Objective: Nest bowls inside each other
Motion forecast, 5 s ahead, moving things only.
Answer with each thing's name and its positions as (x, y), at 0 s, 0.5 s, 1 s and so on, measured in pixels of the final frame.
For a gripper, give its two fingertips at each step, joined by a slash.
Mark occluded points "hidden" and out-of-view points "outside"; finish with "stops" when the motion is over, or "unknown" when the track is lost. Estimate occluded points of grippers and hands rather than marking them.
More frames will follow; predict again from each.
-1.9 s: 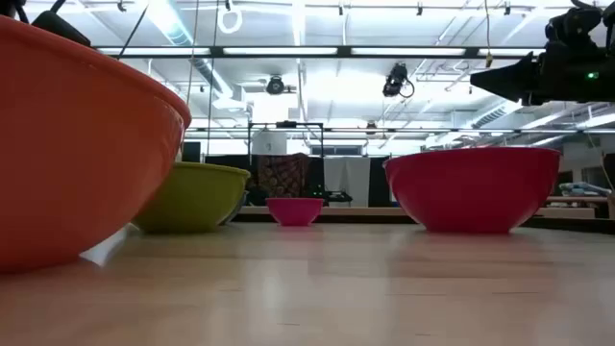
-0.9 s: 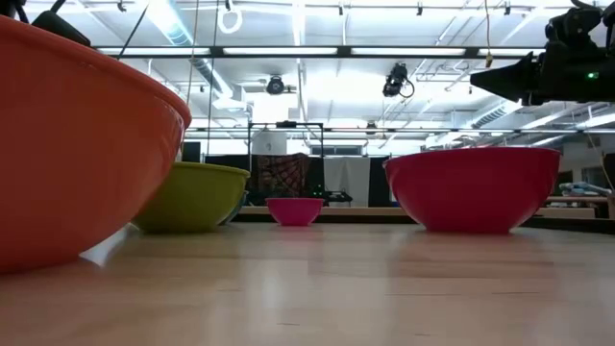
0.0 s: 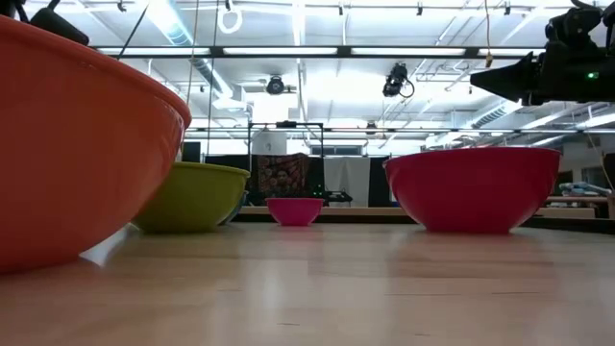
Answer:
orange bowl: (62, 144) (62, 144) (62, 144) (62, 144) (62, 144) (62, 144) (62, 144) (62, 144) (68, 143) (74, 142) (103, 135)
robot's left gripper: (138, 112)/(131, 110) (148, 33)/(142, 25) (149, 21)/(144, 5) outside outside outside (149, 12)/outside (149, 12)/outside (148, 18)/(147, 2) (154, 26)/(153, 12) (155, 20)/(154, 4)
robot's right gripper: (470, 81)/(471, 83) (470, 81)/(471, 83) (472, 69)/(473, 72) (472, 2)/(467, 13) outside outside outside (171, 15)/(188, 41) (157, 71)/(201, 118) (170, 139)/(211, 164) (201, 162)/(214, 168)

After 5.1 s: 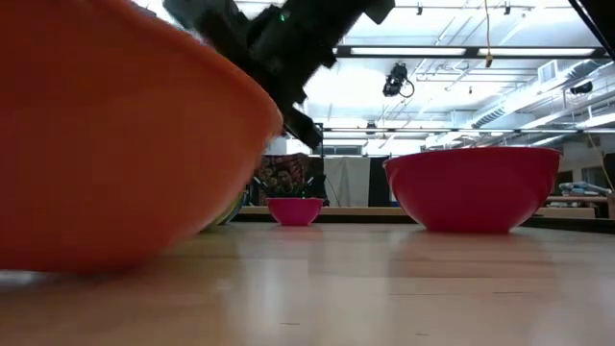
orange bowl: (111, 133) (147, 131) (216, 66) (327, 53) (411, 61) hidden hidden hidden hidden hidden hidden
robot's left gripper: (157, 14)/outside (158, 9)/outside (170, 23)/(173, 3) (183, 22)/outside (196, 39)/(202, 16) (203, 53)/(211, 31) (204, 52)/(211, 30) (200, 62)/(208, 41) (190, 79)/(195, 58) (192, 88)/(198, 68) (169, 101)/(179, 77)
robot's right gripper: (202, 161)/(207, 163) (237, 147)/(240, 149) (276, 95)/(278, 97) (360, 66)/(361, 67) (433, 75)/(434, 76) (490, 140)/(492, 140) (501, 173)/(504, 173) (489, 157)/(506, 160) (456, 97)/(476, 106) (424, 69)/(439, 82) (346, 20)/(354, 43)

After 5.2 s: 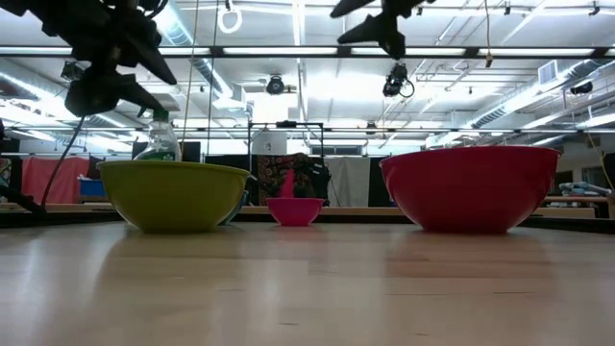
lime green bowl: (174, 195) (174, 195) (174, 195) (174, 195) (176, 195) (201, 193) (239, 177) (272, 145) (285, 136) (298, 136) (310, 137)
robot's left gripper: (161, 109)/(173, 86) (137, 132)/(154, 118) (115, 147)/(134, 138) (117, 173)/(136, 169) (121, 202)/(133, 201) (159, 199)/(159, 199) (200, 185)/(200, 185) (234, 161)/(234, 161) (247, 150)/(249, 148) (252, 146)/(260, 137) (254, 141)/(275, 117)
robot's right gripper: (333, 17)/(339, 42) (334, 52)/(340, 70) (332, 63)/(338, 80) (329, 58)/(337, 75) (329, 57)/(337, 74) (341, 61)/(348, 78) (329, 90)/(342, 101) (312, 96)/(327, 108) (319, 109)/(330, 115) (333, 121)/(336, 122) (334, 124)/(336, 124)

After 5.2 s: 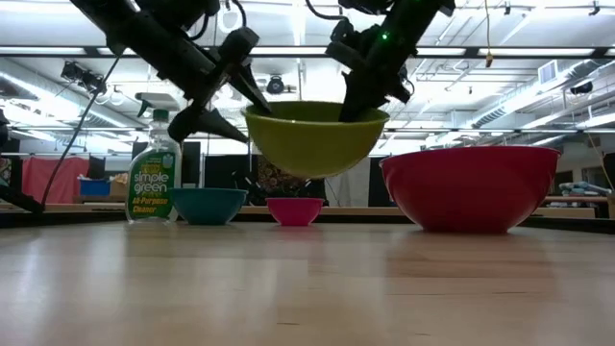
lime green bowl: (316, 137) (327, 100) (395, 62) hidden hidden hidden hidden hidden hidden hidden hidden
robot's left gripper: (248, 140)/(271, 113) (229, 89)/(245, 59) (207, 96)/(224, 66) (210, 94)/(228, 64) (210, 95)/(229, 64) (210, 95)/(229, 64) (210, 95)/(229, 63) (210, 94)/(229, 63) (210, 96)/(228, 66) (209, 99)/(228, 70) (226, 99)/(241, 71)
robot's right gripper: (342, 124)/(344, 124) (352, 91)/(354, 92) (420, 59)/(422, 60) (483, 104)/(485, 105) (497, 164)/(500, 165) (502, 178)/(506, 178) (492, 176)/(513, 179) (486, 145)/(516, 147) (459, 113)/(483, 120) (451, 127)/(467, 133) (415, 89)/(425, 103)

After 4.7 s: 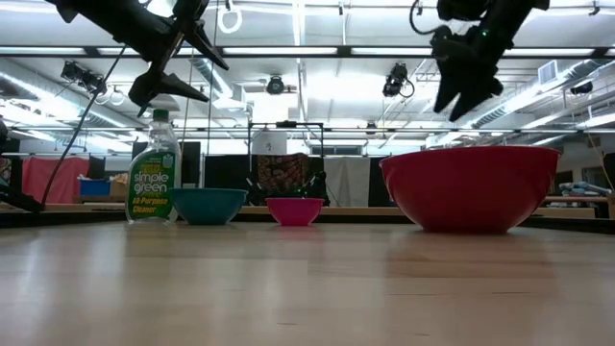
teal bowl: (208, 206) (208, 206) (208, 206) (208, 206) (208, 206) (208, 206) (206, 204) (241, 171) (301, 119) (356, 89) (408, 104)
robot's left gripper: (209, 100)/(228, 71) (230, 113)/(247, 88) (227, 143)/(240, 135) (215, 152)/(224, 152) (218, 176)/(219, 185) (209, 202)/(209, 213) (205, 209)/(205, 211) (210, 181)/(210, 181) (272, 131)/(271, 131) (337, 103)/(337, 103) (396, 121)/(396, 121)
robot's right gripper: (436, 113)/(451, 122) (402, 79)/(411, 93) (369, 94)/(380, 107) (367, 102)/(378, 112) (368, 102)/(378, 112) (364, 98)/(374, 108) (360, 94)/(371, 106) (359, 89)/(371, 105) (353, 80)/(366, 100) (414, 63)/(428, 77) (439, 46)/(453, 62)

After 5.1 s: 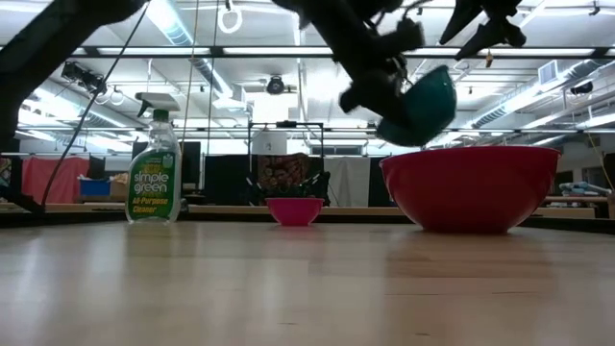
teal bowl: (419, 109) (430, 119) (441, 130) (431, 141) (451, 167) (451, 167) hidden hidden hidden hidden hidden
robot's left gripper: (408, 126)/(408, 126) (445, 139)/(445, 139) (442, 141)/(442, 143) (429, 147)/(429, 148) (435, 141)/(437, 143) (411, 116)/(418, 110) (364, 109)/(368, 101) (371, 135)/(377, 128) (322, 117)/(329, 109) (292, 160)/(296, 159) (288, 161)/(287, 164)
robot's right gripper: (441, 46)/(455, 61) (445, 40)/(460, 56) (443, 39)/(458, 54) (443, 39)/(458, 54) (452, 52)/(468, 66) (463, 66)/(481, 77) (481, 100)/(487, 117) (477, 158)/(480, 167) (444, 135)/(452, 142) (428, 118)/(438, 129) (424, 115)/(438, 129)

